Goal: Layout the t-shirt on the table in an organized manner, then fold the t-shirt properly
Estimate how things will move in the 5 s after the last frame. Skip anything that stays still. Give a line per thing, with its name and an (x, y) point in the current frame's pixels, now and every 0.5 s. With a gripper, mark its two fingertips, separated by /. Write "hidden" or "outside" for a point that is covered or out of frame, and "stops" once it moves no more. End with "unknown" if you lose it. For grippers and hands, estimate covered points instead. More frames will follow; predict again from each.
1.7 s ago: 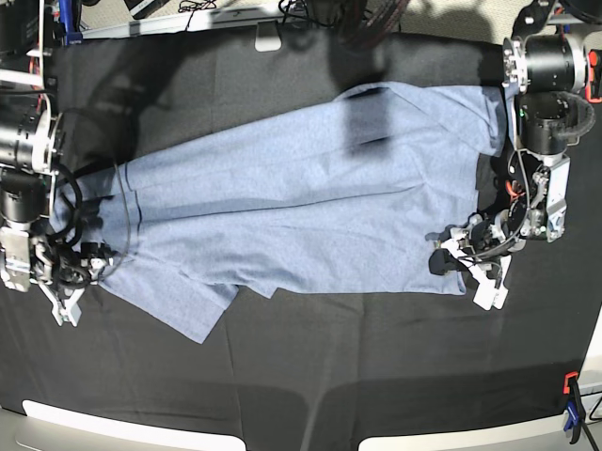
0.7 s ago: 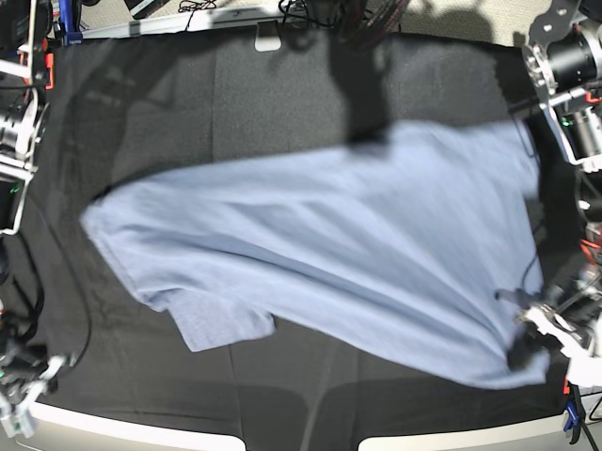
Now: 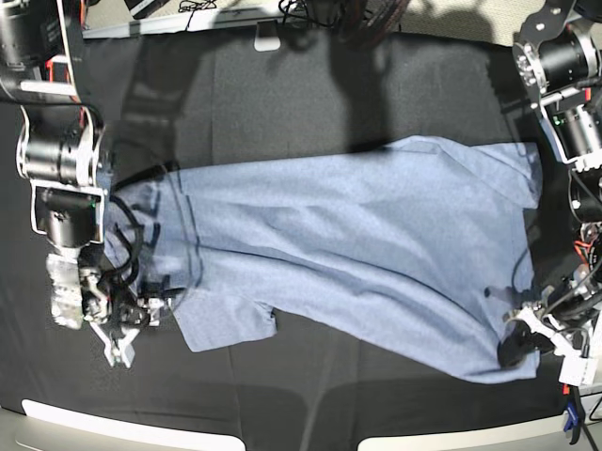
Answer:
blue t-shirt: (352, 246) (348, 244) (345, 257) (347, 286) (358, 322) (354, 323) (334, 291) (367, 211) (376, 190) stops
robot's left gripper: (504, 361)/(504, 361) (501, 342)/(501, 342) (502, 339)/(502, 339) (537, 353)/(537, 353) (597, 385)/(597, 385) outside outside outside outside stops
robot's right gripper: (156, 305)/(132, 304) (150, 287)/(126, 286) (152, 288)/(150, 288) (120, 416)/(119, 416) (77, 445)/(75, 445) outside (10, 369)/(9, 369) outside outside (247, 234)/(228, 252) (373, 146)/(364, 172)

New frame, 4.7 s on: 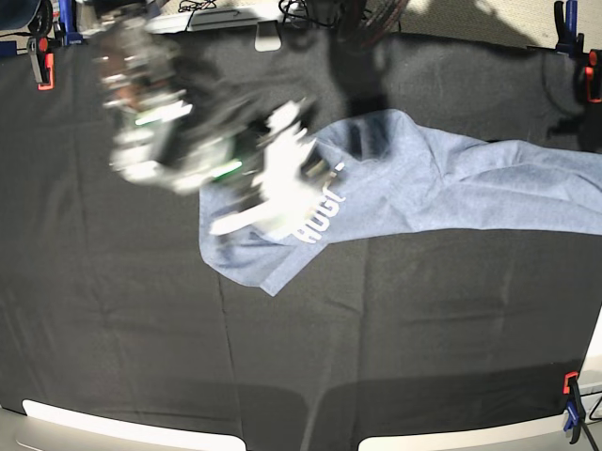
blue t-shirt: (376, 190) (376, 190) (376, 191) (384, 195) (360, 206) (341, 211) (329, 208) (318, 204) (314, 277) (309, 311) (301, 300)
robot's left gripper: outside outside outside outside outside outside outside (539, 287)/(539, 287) (492, 386)/(492, 386) (496, 429)/(476, 436) (473, 388)/(456, 391)
robot's right gripper: (327, 194)/(311, 219) (381, 156)/(373, 182) (368, 159)/(367, 160) (293, 252)/(292, 253) (62, 278)/(61, 278) outside (34, 277)/(33, 277) (116, 296)/(116, 296) (141, 387)/(140, 388) (141, 448)/(116, 446) (152, 421)/(131, 422)

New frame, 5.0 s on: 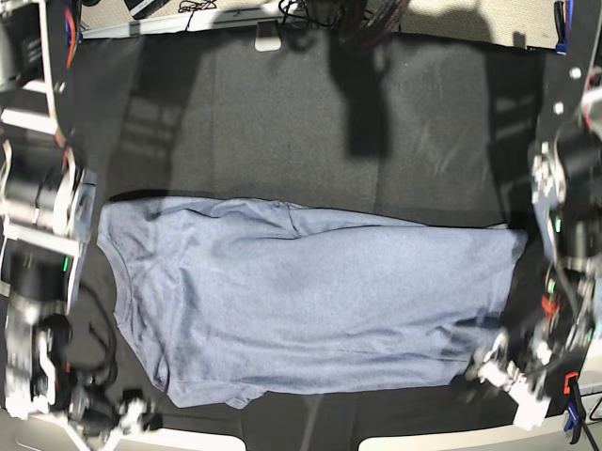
blue t-shirt: (301, 300) (301, 300) (301, 300) (301, 300) (301, 300) (301, 300) (301, 300) (301, 300) (301, 299) (300, 293) (296, 285)
robot's left gripper: (473, 388)/(456, 391) (499, 302)/(486, 300) (519, 225)/(506, 224) (526, 221)/(512, 224) (508, 226)/(494, 228) (492, 239)/(490, 239) (488, 235)/(488, 235) (499, 241)/(499, 241) (496, 238)/(496, 238) (513, 225)/(513, 225) (499, 195)/(493, 194)
robot's right gripper: (152, 421)/(131, 422) (163, 343)/(141, 354) (154, 291)/(131, 303) (156, 288)/(133, 300) (156, 287)/(133, 298) (154, 279)/(132, 291) (104, 234)/(77, 235) (119, 196)/(98, 190) (160, 230)/(145, 223) (128, 217)/(127, 217) (114, 211)/(113, 211)

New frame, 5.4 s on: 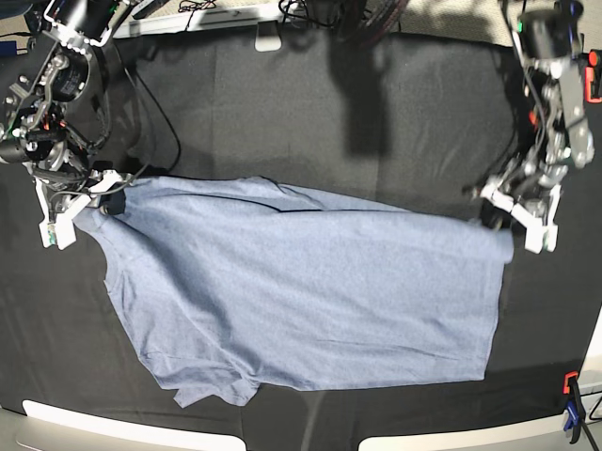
blue t-shirt: (295, 285) (295, 285) (295, 282) (287, 255) (282, 239) (282, 239) (282, 239) (284, 237) (297, 223) (300, 216) (299, 218)
robot's left gripper: (490, 218)/(481, 218) (479, 236)/(471, 236) (499, 219)/(499, 219) (544, 179)/(544, 179) (529, 120)/(529, 120) (511, 166)/(493, 166) (504, 162)/(486, 164) (487, 154)/(487, 154) (513, 80)/(513, 80) (511, 70)/(511, 70) (512, 80)/(512, 80)
robot's right gripper: (115, 212)/(114, 212) (113, 212)/(112, 212) (114, 210)/(113, 210) (72, 183)/(71, 183) (84, 178)/(61, 180) (69, 206)/(45, 210) (71, 208)/(47, 212) (71, 208)/(47, 212) (72, 208)/(48, 212) (82, 185)/(58, 189) (92, 121)/(71, 123)

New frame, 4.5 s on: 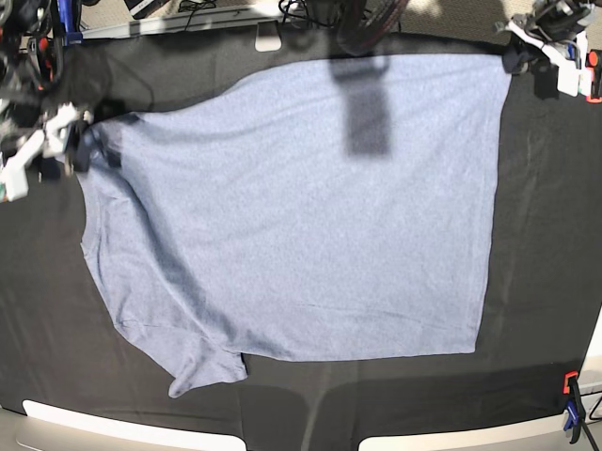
blue t-shirt: (300, 215) (299, 218) (298, 221) (297, 223) (298, 224) (298, 224) (298, 226) (298, 226) (298, 225) (298, 228) (299, 237)
robot's left gripper: (511, 71)/(511, 71) (512, 80)/(512, 80) (515, 90)/(514, 90) (516, 101)/(516, 101) (516, 102)/(516, 102) (516, 102)/(516, 102) (516, 102)/(516, 102) (517, 102)/(516, 102) (516, 102)/(516, 102) (516, 106)/(516, 106) (520, 125)/(520, 125)
robot's right gripper: (82, 178)/(58, 183) (94, 119)/(72, 120) (146, 136)/(124, 142) (165, 213)/(143, 219) (171, 130)/(146, 143) (163, 107)/(141, 115) (148, 133)/(141, 135) (140, 201)/(140, 202) (112, 111)/(111, 111) (151, 151)/(151, 151) (150, 235)/(149, 235)

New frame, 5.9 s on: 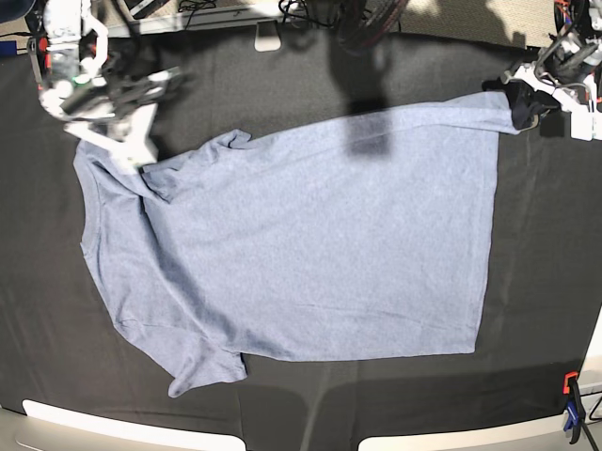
robot's right gripper: (137, 121)/(137, 121) (111, 158)/(110, 158) (130, 238)/(130, 238) (122, 260)/(121, 260) (110, 173)/(92, 174) (120, 180)/(98, 177) (152, 188)/(129, 189) (142, 198)/(122, 197) (113, 231)/(112, 231) (117, 217)/(112, 218) (121, 202)/(110, 202)

